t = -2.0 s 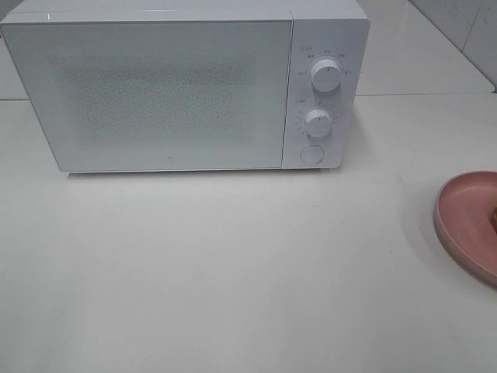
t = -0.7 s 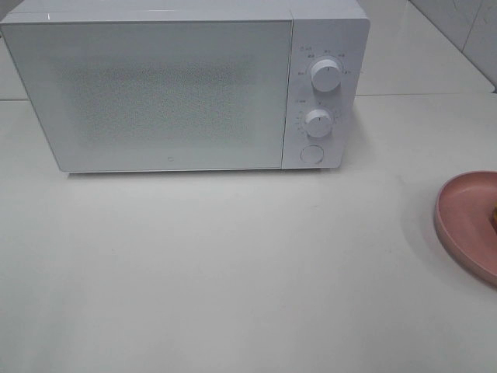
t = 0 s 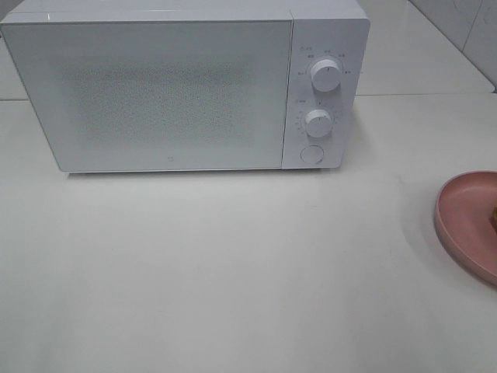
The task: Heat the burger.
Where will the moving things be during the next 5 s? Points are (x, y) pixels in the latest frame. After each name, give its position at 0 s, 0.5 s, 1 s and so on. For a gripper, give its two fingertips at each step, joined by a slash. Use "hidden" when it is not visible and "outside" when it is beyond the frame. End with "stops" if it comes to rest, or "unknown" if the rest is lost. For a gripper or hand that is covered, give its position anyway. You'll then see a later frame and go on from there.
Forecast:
black robot gripper: outside outside outside (479, 80)/(484, 78) (464, 86)/(469, 83) (412, 111)/(418, 108) (374, 137)/(379, 135) (345, 166)/(350, 164) (348, 164)/(353, 161) (366, 168)/(368, 164) (367, 186)/(368, 181)

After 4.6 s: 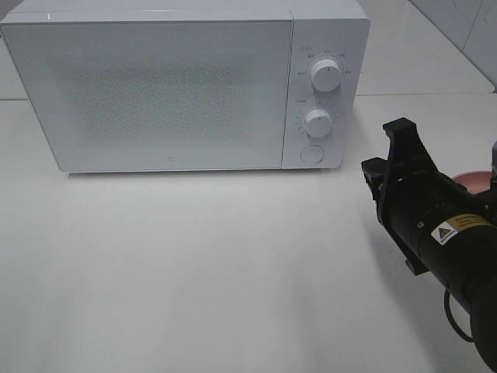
black robot gripper: (370, 169)/(371, 165) (366, 190)/(367, 185) (361, 203)/(363, 199) (353, 191)/(355, 186) (336, 181)/(337, 177) (327, 169)/(329, 165) (317, 164)/(319, 160) (316, 155)/(318, 152) (314, 152)/(315, 148) stops

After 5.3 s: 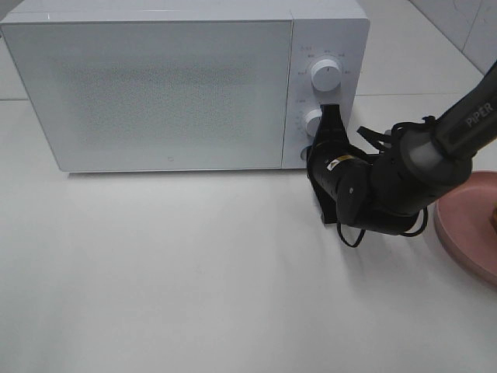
white microwave door: (158, 96) (158, 96) (132, 132) (108, 159) (87, 173) (66, 186) stops
black robot gripper: (311, 153)/(312, 149) (309, 152)/(311, 148) (309, 152)/(310, 148) (308, 152)/(310, 148) (309, 150)/(310, 147) (309, 149)/(311, 145) (315, 162)/(316, 158) (314, 182)/(317, 178) (322, 232)/(326, 230) (357, 268)/(364, 265) (385, 255)/(402, 249)

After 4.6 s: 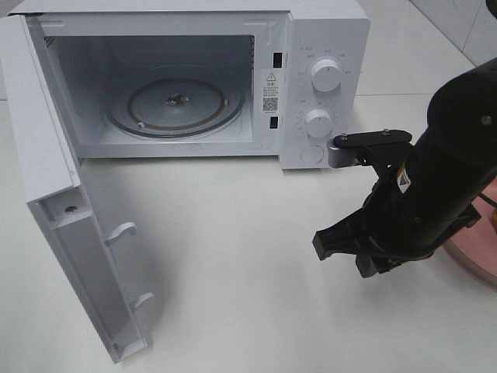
black robot gripper: (365, 274)/(373, 270) (390, 250)/(409, 244) (416, 227)/(446, 217) (443, 203)/(479, 194) (425, 220)/(485, 208) (416, 239)/(478, 228) (417, 251)/(476, 238) (428, 253)/(464, 245) (440, 249)/(453, 244) (451, 252)/(458, 247) (450, 259)/(457, 253)

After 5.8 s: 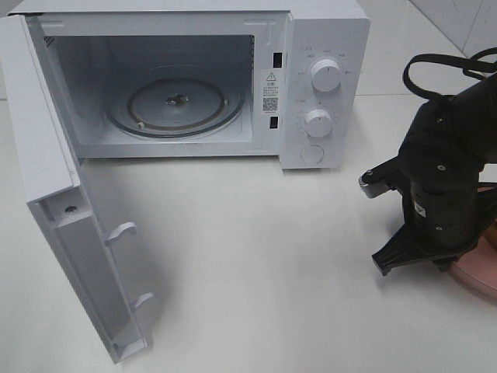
pink plate: (495, 242) hidden hidden hidden hidden (495, 234) (491, 230) (473, 220) (446, 206) (405, 198) (366, 202)
burger: (495, 218) hidden hidden hidden hidden hidden (495, 196) (490, 186) (458, 171) (407, 161) (358, 161)
black robot gripper: (443, 270)/(450, 263) (462, 266)/(468, 260) (481, 263)/(487, 256) (493, 268)/(495, 261) (495, 276)/(495, 268) (493, 279)/(493, 271) (474, 284)/(476, 275) (466, 279)/(468, 270) (452, 267)/(453, 258) (423, 258)/(423, 249) (396, 259)/(396, 249)

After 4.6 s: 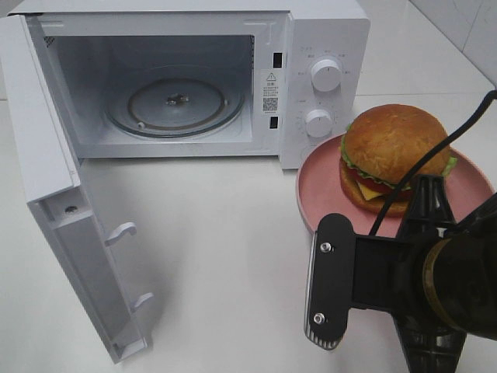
pink plate: (396, 197) (359, 204) (316, 212) (291, 211) (289, 215) (287, 212) (292, 218) (259, 190) (243, 182) (227, 174) (212, 164)
burger: (396, 159) (348, 161) (303, 165) (274, 167) (266, 175) (264, 174) (266, 180) (236, 157) (222, 149) (209, 140) (197, 131)
black robot gripper: (416, 256)/(416, 247) (391, 260)/(391, 249) (360, 262)/(360, 252) (346, 255)/(346, 244) (353, 254)/(353, 244) (358, 243)/(358, 234) (365, 245)/(365, 235) (323, 215)/(323, 206) (302, 207)/(302, 198) (281, 199)/(281, 190) (263, 189)/(263, 181)

